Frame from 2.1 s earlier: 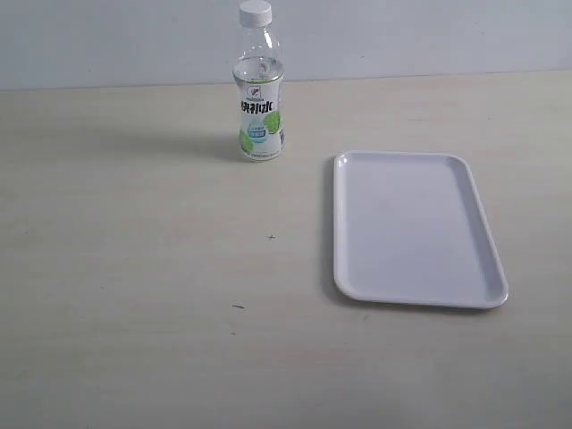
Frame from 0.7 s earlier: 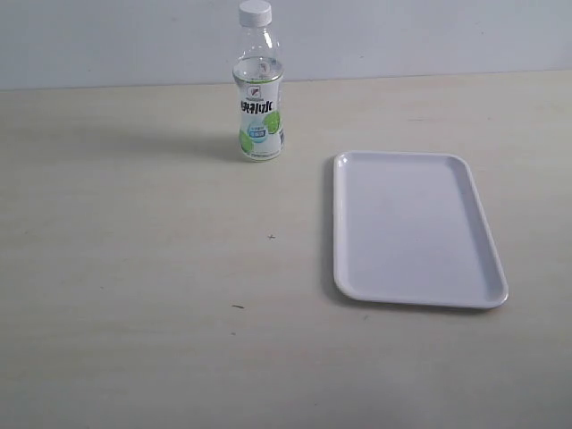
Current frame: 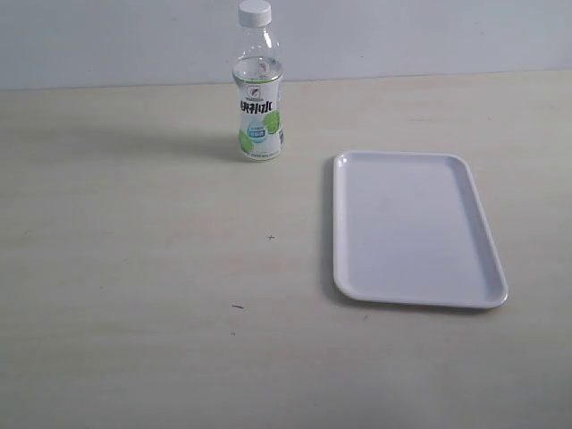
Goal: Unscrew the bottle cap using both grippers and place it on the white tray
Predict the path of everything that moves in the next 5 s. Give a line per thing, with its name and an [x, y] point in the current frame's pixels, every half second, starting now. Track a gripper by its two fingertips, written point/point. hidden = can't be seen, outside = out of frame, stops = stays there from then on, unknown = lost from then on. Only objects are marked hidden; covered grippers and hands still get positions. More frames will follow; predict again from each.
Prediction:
clear plastic bottle with green and white label: [259, 91] [259, 91] [259, 91] [259, 91] [260, 91] [262, 91] [264, 90] [267, 92] [271, 98] [273, 114] [277, 134]
white bottle cap: [255, 13] [255, 13] [255, 13] [255, 13] [256, 13] [259, 13] [261, 13] [265, 15] [273, 22] [282, 39] [292, 62]
robot's left gripper: outside outside [175, 101]/[177, 102] [209, 102]/[247, 125] [238, 108]/[274, 132] [252, 106]/[291, 127] [259, 111]/[299, 131] [262, 115]/[294, 131] [269, 120]/[299, 139] [267, 133]/[295, 159] [268, 148]/[293, 182]

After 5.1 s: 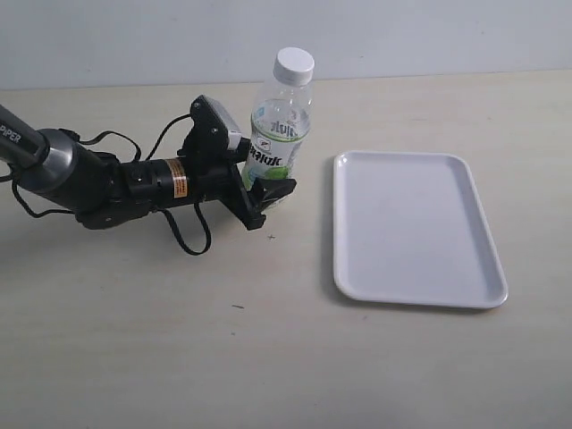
clear plastic bottle with green and white label: [278, 138] [281, 146] [281, 152] [284, 158] stops
white bottle cap: [294, 66] [295, 76] [296, 83] [301, 93] [305, 98] [306, 100] [307, 101] [305, 101] [303, 100] stops
robot's left gripper: [271, 151]/[296, 185] [275, 156]/[299, 192] [276, 161]/[298, 200] [278, 164]/[299, 204] [283, 168]/[302, 210] stops
robot's right gripper: outside outside outside outside outside [305, 85]/[344, 67] [277, 120]/[333, 97] [272, 107]/[325, 85] [278, 115]/[320, 96] [280, 111]/[317, 95] [291, 115]/[309, 82]

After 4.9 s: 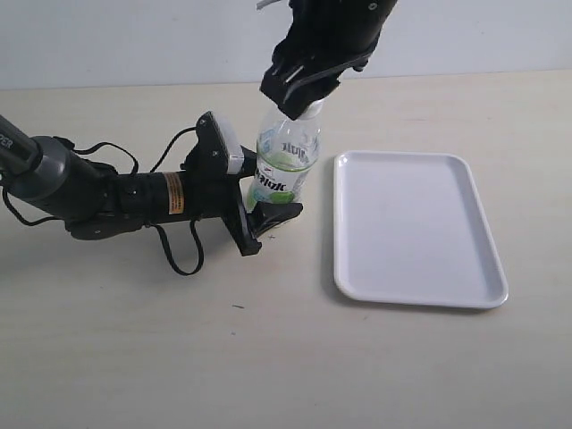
white bottle cap: [303, 98] [295, 95] [293, 96] [294, 97] [296, 97] [296, 97] [295, 97] [295, 95] [295, 92] [286, 92] [290, 93]
robot's right gripper: [287, 114]/[315, 88] [302, 117]/[295, 76] [312, 113]/[283, 76] [315, 110]/[283, 75] [308, 120]/[285, 58] [269, 118]/[312, 81] [277, 114]/[313, 96] [293, 109]/[328, 90] [297, 107]/[316, 74] [296, 112]/[291, 72] [309, 109]/[285, 71]

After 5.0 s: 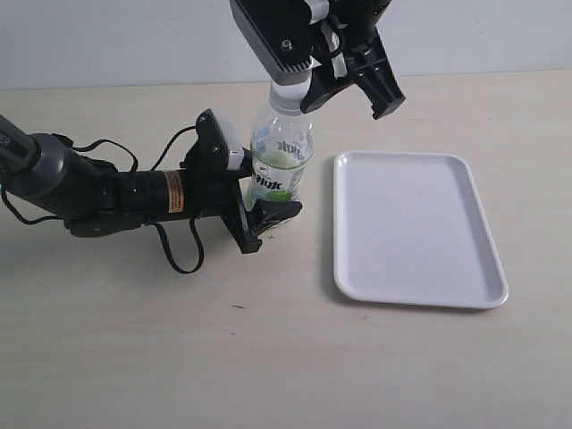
clear plastic bottle with green and white label: [281, 158] [277, 157] [274, 156] [273, 155] [273, 155] [273, 155] [273, 154] [272, 154] [272, 154] [272, 154] [266, 149]
white bottle cap: [290, 93] [284, 92] [277, 89] [280, 85] [279, 86] [279, 87] [277, 87] [276, 87] [276, 86] [280, 75] [328, 78]
robot's right gripper: [311, 109]/[286, 71] [304, 108]/[282, 43] [272, 106]/[298, 52] [248, 75]/[299, 40] [252, 89]/[302, 61] [259, 99]/[299, 76] [264, 99]/[293, 76] [275, 109]/[276, 70] [294, 103]/[264, 65] [297, 99]/[261, 66] [321, 46]/outside

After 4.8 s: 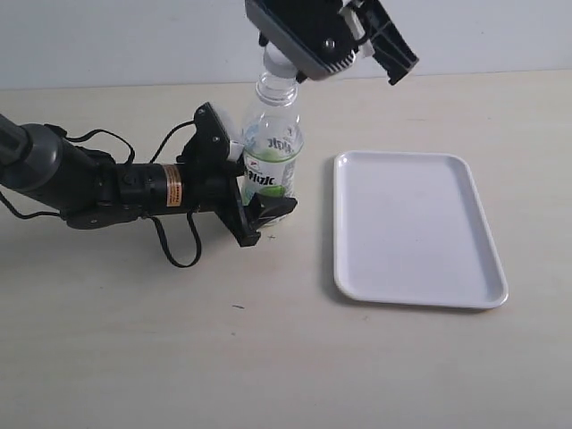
clear plastic bottle with green and white label: [272, 154] [257, 141] [254, 137] [251, 134] [251, 134] [251, 134] [253, 136] [259, 140] stops
white bottle cap: [283, 59] [394, 105] [388, 174] [383, 219] [380, 224] stops
robot's left gripper: [274, 167]/[295, 205] [261, 164]/[289, 190] [257, 163]/[287, 185] [257, 163]/[287, 185] [257, 163]/[287, 185] [256, 163]/[287, 184] [255, 164]/[290, 190] [251, 176]/[284, 207] [231, 179]/[262, 205] [214, 222]/[216, 223] [145, 179]/[145, 179]
robot's right gripper: [303, 78]/[268, 42] [372, 118]/[405, 98] [361, 200]/[394, 189] [361, 230]/[391, 218] [350, 234]/[401, 215] [350, 192]/[406, 172] [361, 161]/[419, 136] [363, 159]/[419, 130] [377, 109]/[439, 79] [438, 96]/[440, 95] [463, 122]/[464, 122]

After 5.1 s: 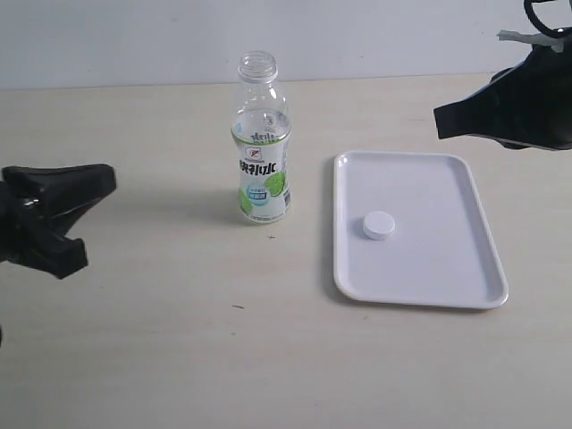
robot's left gripper: [110, 176]/[110, 176] [2, 155]/[3, 155] outside outside outside outside stops
robot's right gripper: [463, 122]/[464, 122] [463, 122]/[464, 122] [463, 122]/[464, 122] [463, 122]/[464, 122] [463, 122]/[464, 122] [463, 122]/[464, 122] [462, 118]/[463, 118] [549, 88]/[550, 88] outside outside outside

